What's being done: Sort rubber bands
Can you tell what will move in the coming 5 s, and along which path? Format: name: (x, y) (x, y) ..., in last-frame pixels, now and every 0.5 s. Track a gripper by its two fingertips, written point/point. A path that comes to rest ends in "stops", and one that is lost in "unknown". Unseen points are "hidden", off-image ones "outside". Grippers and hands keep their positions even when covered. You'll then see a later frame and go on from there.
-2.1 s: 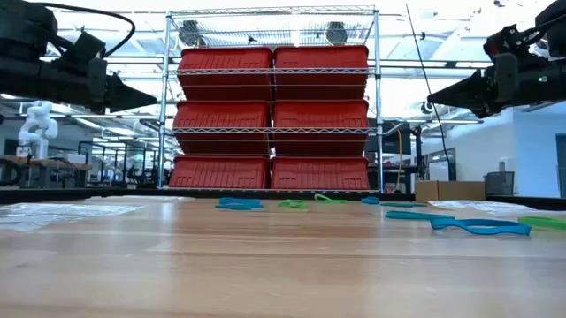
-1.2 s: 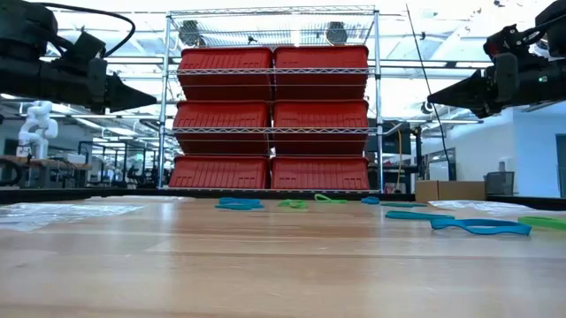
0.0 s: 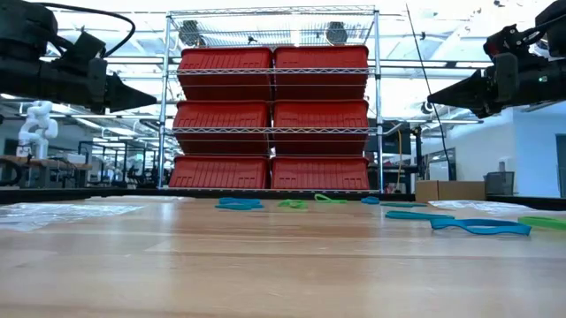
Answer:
clear zip bag: (141, 199) (141, 199) (141, 199) (141, 199) (141, 199) (141, 199) (141, 199) (150, 195) (190, 176) (230, 156) (266, 148)
robot's left gripper: (157, 106)/(157, 106) (157, 101)/(158, 101) (157, 87)/(158, 86) (170, 132)/(170, 132) (181, 145)/(181, 145) (143, 184)/(140, 187) (137, 198)/(131, 207) (144, 190)/(144, 190) (187, 143)/(187, 143) (212, 128)/(212, 128) (245, 116)/(245, 116)
robot's right gripper: (426, 100)/(426, 100) (426, 99)/(426, 99) (426, 100)/(426, 100) (426, 100)/(426, 100) (426, 100)/(426, 100) (426, 100)/(426, 100) (426, 100)/(426, 100) (426, 100)/(426, 100) (426, 100)/(426, 100) (425, 87)/(425, 87) (420, 81)/(420, 81)

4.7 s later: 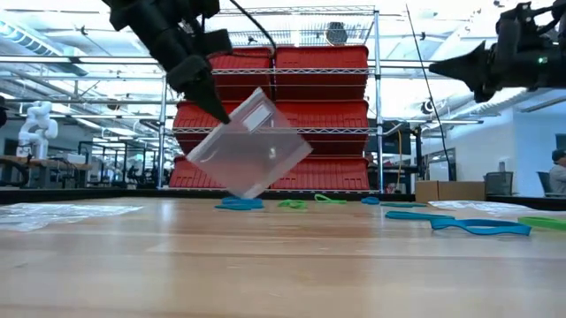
clear zip bag: (249, 147) (277, 149) (299, 141) (297, 141) (299, 140) (321, 122) (323, 99) (302, 65) (298, 59) (296, 54) (295, 53)
robot's left gripper: (228, 118)/(228, 118) (247, 125)/(247, 125) (265, 116)/(265, 116) (264, 117)/(264, 117) (266, 112)/(267, 112) (263, 68)/(262, 66) (236, 71)/(234, 69) (241, 62)/(240, 58) (246, 59)/(245, 55) (245, 48)/(240, 41) (242, 41)/(233, 32)
robot's right gripper: (427, 67)/(427, 67) (408, 88)/(408, 91) (318, 85)/(321, 89) (280, 94)/(283, 97) (285, 94)/(285, 94) (311, 76)/(311, 76) (322, 46)/(322, 46) (316, 17)/(316, 17) (315, 2)/(315, 2) stops

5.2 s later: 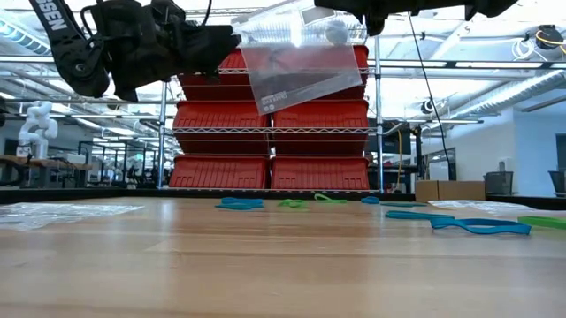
clear zip bag: (296, 54) (297, 54) (296, 57) (293, 117) (291, 127) (291, 127) (285, 135) (281, 140) (279, 142) (287, 133) (288, 132)
robot's left gripper: (243, 39)/(236, 31) (248, 35)/(244, 28) (246, 32)/(245, 32) (249, 81)/(249, 81) (248, 87)/(248, 87) (248, 87)/(248, 87) (248, 88)/(248, 88) (249, 88)/(249, 88) (248, 90)/(248, 90) stops
robot's right gripper: (315, 1)/(315, 1) (315, 1)/(315, 1) (315, 5)/(315, 6) (298, 28)/(300, 35) (248, 66)/(252, 70) (249, 81)/(250, 81) (270, 90)/(270, 90) (307, 105)/(307, 105) (335, 118)/(335, 119) (304, 71)/(306, 74) (317, 64)/(319, 67)

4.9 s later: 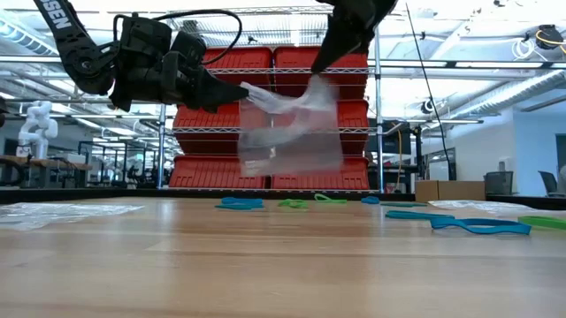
clear zip bag: (290, 129) (278, 144) (279, 143) (278, 144) (278, 145) (278, 145) (277, 145) stops
robot's right gripper: (314, 69)/(315, 71) (297, 79)/(299, 81) (282, 96)/(282, 96) (282, 93)/(282, 93) (283, 95)/(283, 95) (282, 95)/(282, 95) (282, 98)/(282, 98) (279, 113)/(279, 113) (279, 100)/(279, 100) (270, 105)/(270, 105) (271, 123)/(271, 123)

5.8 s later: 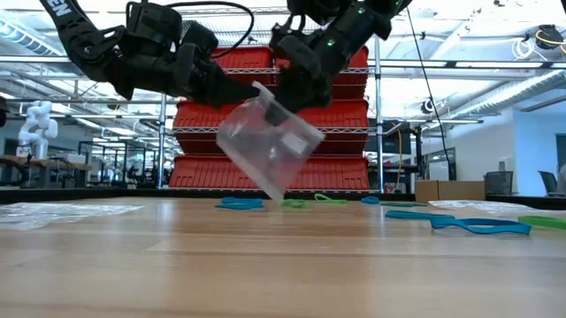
clear zip bag: (270, 142) (258, 135) (259, 139) (259, 143) (230, 133) (235, 139) (241, 146) (236, 140) (221, 128) (218, 133) (218, 133)
robot's left gripper: (259, 92)/(259, 92) (263, 82)/(263, 82) (258, 93)/(258, 93) (256, 95)/(256, 95) (259, 87)/(259, 87) (242, 93)/(242, 93) (233, 112)/(233, 112) (217, 83)/(217, 83) (203, 83)/(203, 83) stops
robot's right gripper: (270, 116)/(275, 120) (253, 124)/(253, 124) (252, 132)/(252, 132) (248, 118)/(248, 118) (241, 114)/(250, 125) (243, 98)/(251, 109) (255, 78)/(262, 87) (257, 111)/(261, 120) (219, 187)/(225, 182) (241, 203)/(241, 199) (248, 207)/(248, 206)

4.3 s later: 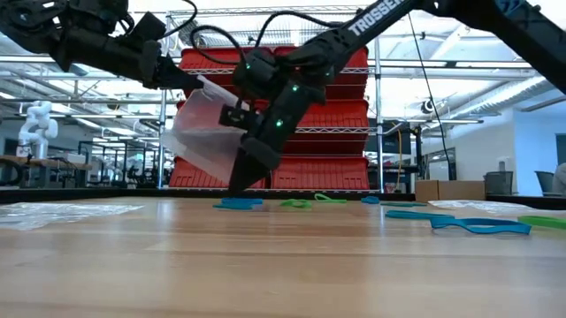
teal rubber band: (233, 207) (233, 207) (233, 206) (233, 207) (231, 207) (230, 207) (239, 174) (244, 117) (243, 86) stops
robot's right gripper: (230, 193)/(231, 187) (244, 205)/(244, 203) (255, 207)/(255, 207) (238, 195)/(238, 196) (212, 187)/(222, 183) (224, 217)/(229, 213) (238, 195)/(238, 195) (244, 69)/(244, 69) (235, 78)/(235, 78) stops

